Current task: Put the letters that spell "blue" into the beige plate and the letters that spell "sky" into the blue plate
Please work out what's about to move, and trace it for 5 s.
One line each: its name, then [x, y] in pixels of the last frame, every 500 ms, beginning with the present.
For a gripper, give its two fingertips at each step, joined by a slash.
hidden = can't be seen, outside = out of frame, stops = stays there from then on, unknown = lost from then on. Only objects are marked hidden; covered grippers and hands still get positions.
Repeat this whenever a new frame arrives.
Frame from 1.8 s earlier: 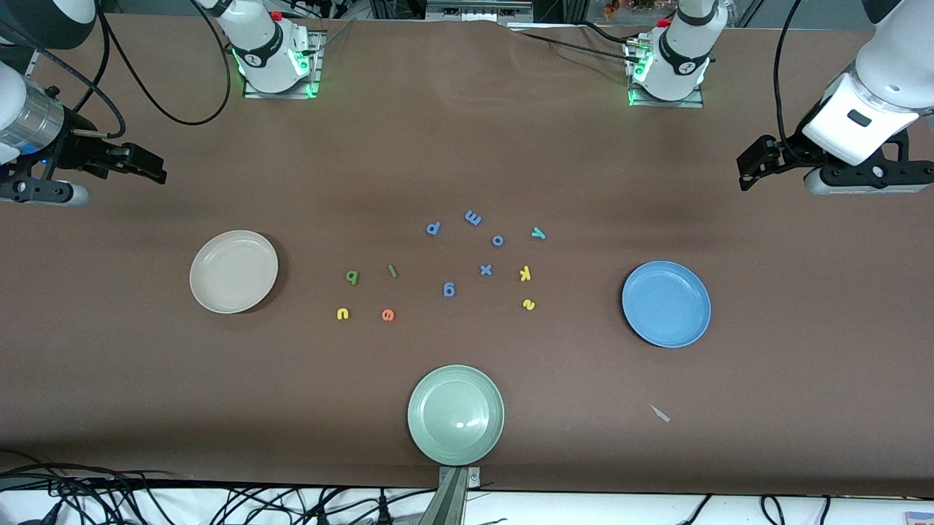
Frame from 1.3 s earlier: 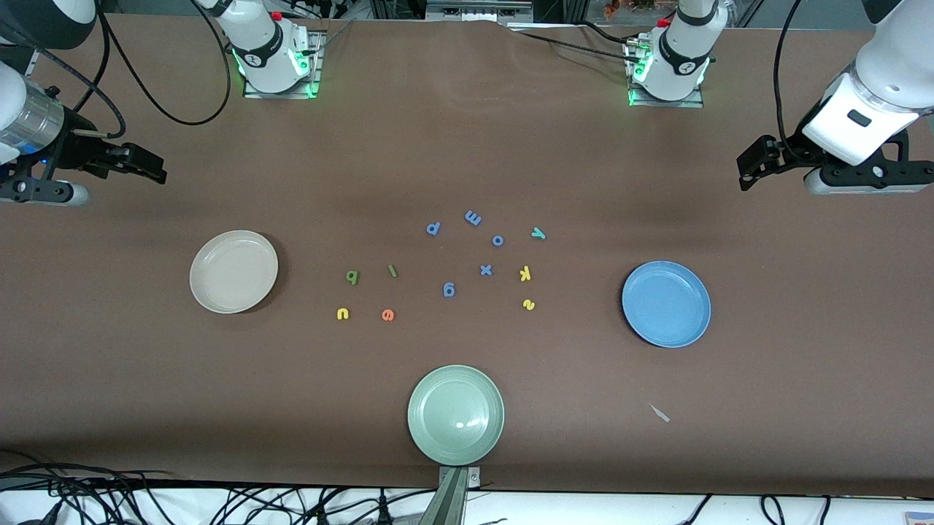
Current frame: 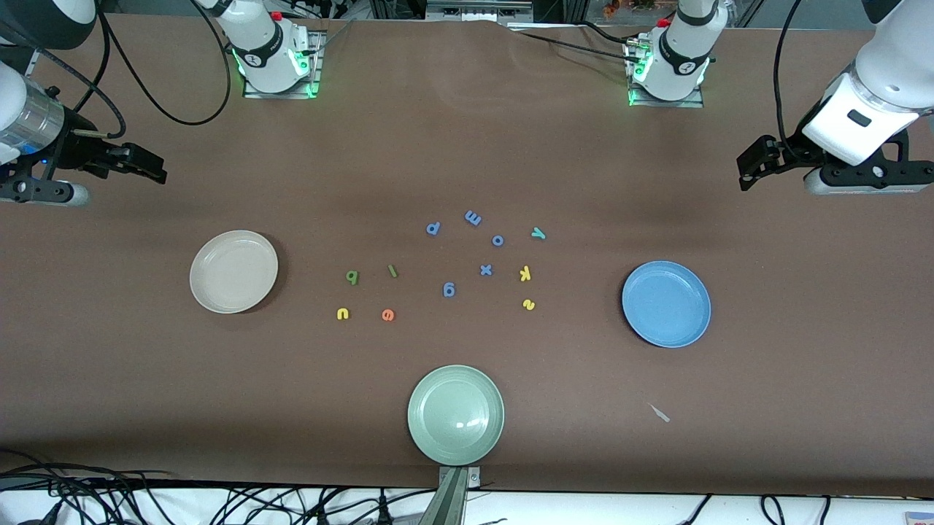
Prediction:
robot's right gripper: [110, 174]/[162, 179] [110, 174]/[162, 179] [110, 174]/[162, 179] [110, 174]/[162, 179] [111, 173]/[163, 178] [112, 173]/[164, 178] [112, 173]/[165, 177] [114, 171]/[166, 175] [115, 170]/[167, 175] [132, 174]/[185, 176] [158, 188]/[208, 188]

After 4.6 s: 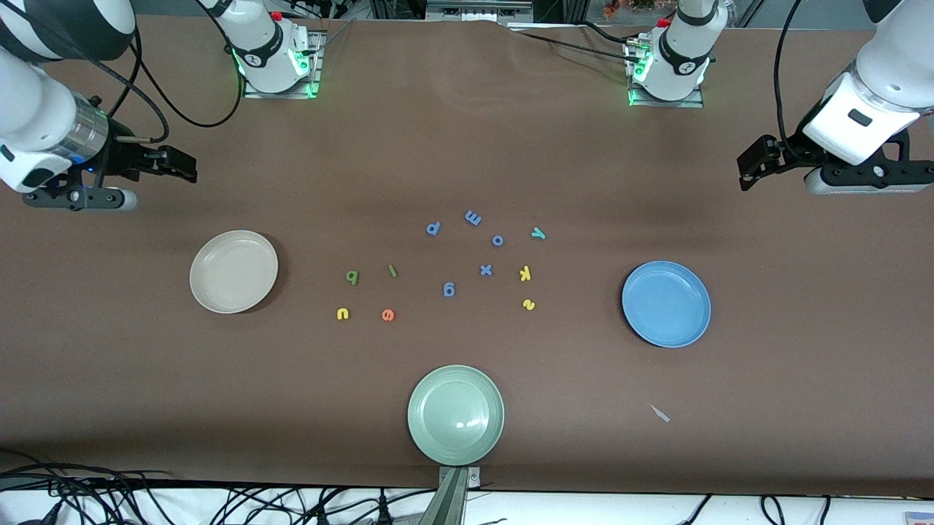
robot's right gripper: [140, 176]/[192, 178] [172, 201]/[220, 200] [231, 239]/[275, 239] [263, 256]/[304, 260] [300, 278]/[338, 283] [311, 299]/[348, 304] [319, 313]/[354, 317] [333, 316]/[346, 318] [320, 317]/[331, 317] [259, 292]/[270, 291] [219, 268]/[239, 268]

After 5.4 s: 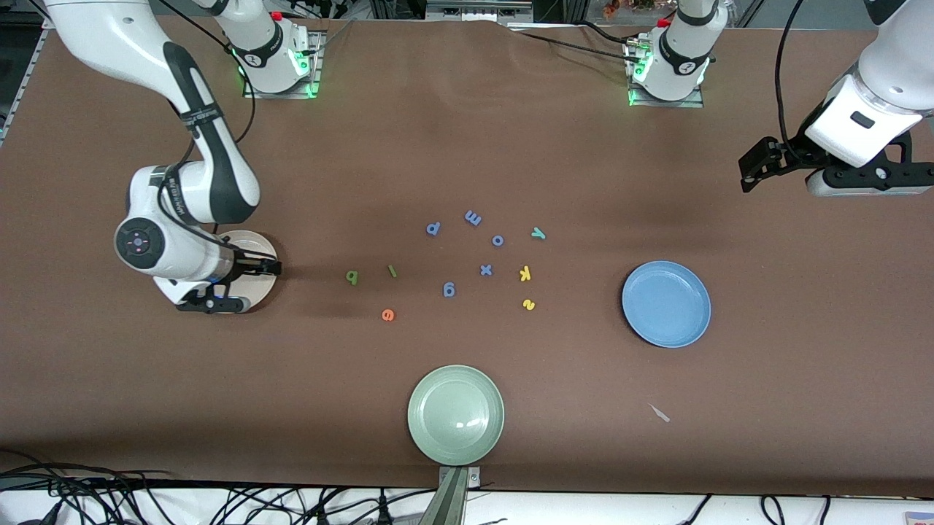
green letter b: [352, 277] [352, 277] [352, 277] [352, 277] [337, 279] [287, 285] hidden hidden hidden hidden hidden
robot's left gripper: [745, 187]/[804, 186] [745, 188]/[804, 186] [745, 188]/[804, 186] [745, 188]/[804, 186] [745, 188]/[804, 186] [745, 188]/[803, 186] [737, 188]/[796, 188] [655, 220]/[705, 226] [584, 276]/[629, 271] [527, 307]/[561, 286] [521, 309]/[541, 295]
robot's right gripper: [236, 270]/[274, 271] [302, 265]/[339, 274] [332, 267]/[367, 278] [339, 268]/[362, 275] [346, 273]/[356, 276] [288, 277]/[299, 279] [209, 268]/[222, 267] [222, 269]/[260, 266] [289, 276]/[327, 270] [347, 275]/[385, 269] [374, 269]/[410, 264]

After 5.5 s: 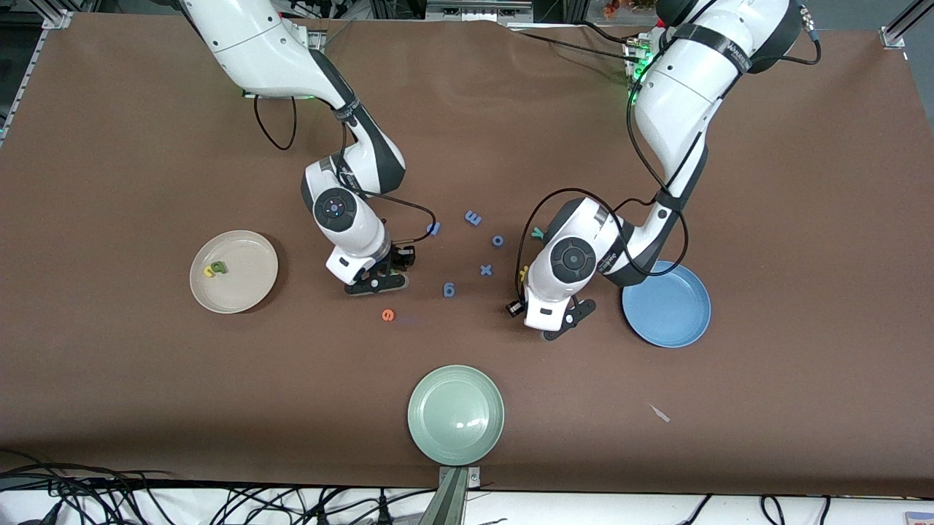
robot's left gripper: [517, 307]/[534, 295] [524, 308]/[531, 303] [549, 306]/[557, 302] [631, 313]/[640, 310] [639, 313]/[655, 308] [578, 298]/[617, 290] [519, 268]/[556, 267] [515, 270]/[544, 270] [526, 274]/[536, 274] [560, 274]/[570, 274] [655, 285]/[665, 288]
robot's right gripper: [384, 271]/[403, 268] [383, 278]/[386, 277] [306, 286]/[310, 285] [245, 278]/[249, 277] [231, 282]/[261, 279] [292, 284]/[333, 283] [358, 294]/[398, 297] [366, 308]/[404, 311] [368, 312]/[404, 315] [379, 316]/[398, 318] [383, 316]/[395, 317]

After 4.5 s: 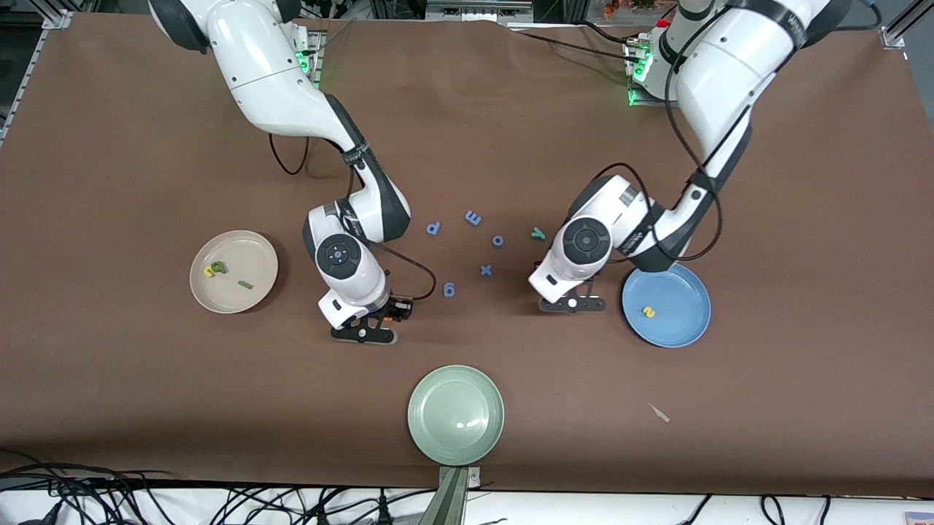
orange letter e: [388, 315] hidden hidden hidden hidden hidden hidden [238, 270] stops
robot's left gripper: [560, 274]/[570, 274] [655, 285]/[665, 288] [664, 285]/[687, 292] [576, 257]/[617, 254] [530, 243]/[563, 225] [523, 237]/[552, 218] [525, 237]/[553, 220] [532, 236]/[544, 229] [542, 238]/[550, 233] [579, 244]/[589, 239] [646, 271]/[657, 268]
robot's right gripper: [379, 316]/[398, 318] [383, 316]/[395, 317] [329, 311]/[341, 310] [259, 280]/[271, 279] [219, 267]/[239, 267] [237, 263]/[279, 265] [223, 238]/[270, 241] [146, 203]/[197, 206] [87, 178]/[139, 182] [93, 180]/[147, 182] [88, 186]/[142, 194]

